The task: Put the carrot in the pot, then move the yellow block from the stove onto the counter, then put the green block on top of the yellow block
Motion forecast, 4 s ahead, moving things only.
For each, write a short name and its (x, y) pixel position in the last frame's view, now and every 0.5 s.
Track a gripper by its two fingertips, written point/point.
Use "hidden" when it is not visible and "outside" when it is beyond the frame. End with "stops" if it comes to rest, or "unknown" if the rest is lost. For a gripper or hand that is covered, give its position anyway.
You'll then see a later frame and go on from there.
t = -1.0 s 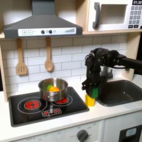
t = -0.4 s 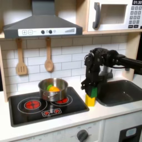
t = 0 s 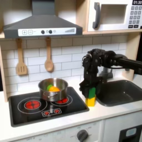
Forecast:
gripper: (84, 96)/(93, 92) (84, 96)/(94, 92) (85, 97)/(94, 92) (83, 93)/(92, 89) (82, 90)/(92, 86) (83, 85)/(92, 80) (75, 85)/(85, 79) (67, 97)/(77, 90) (66, 100)/(76, 93)

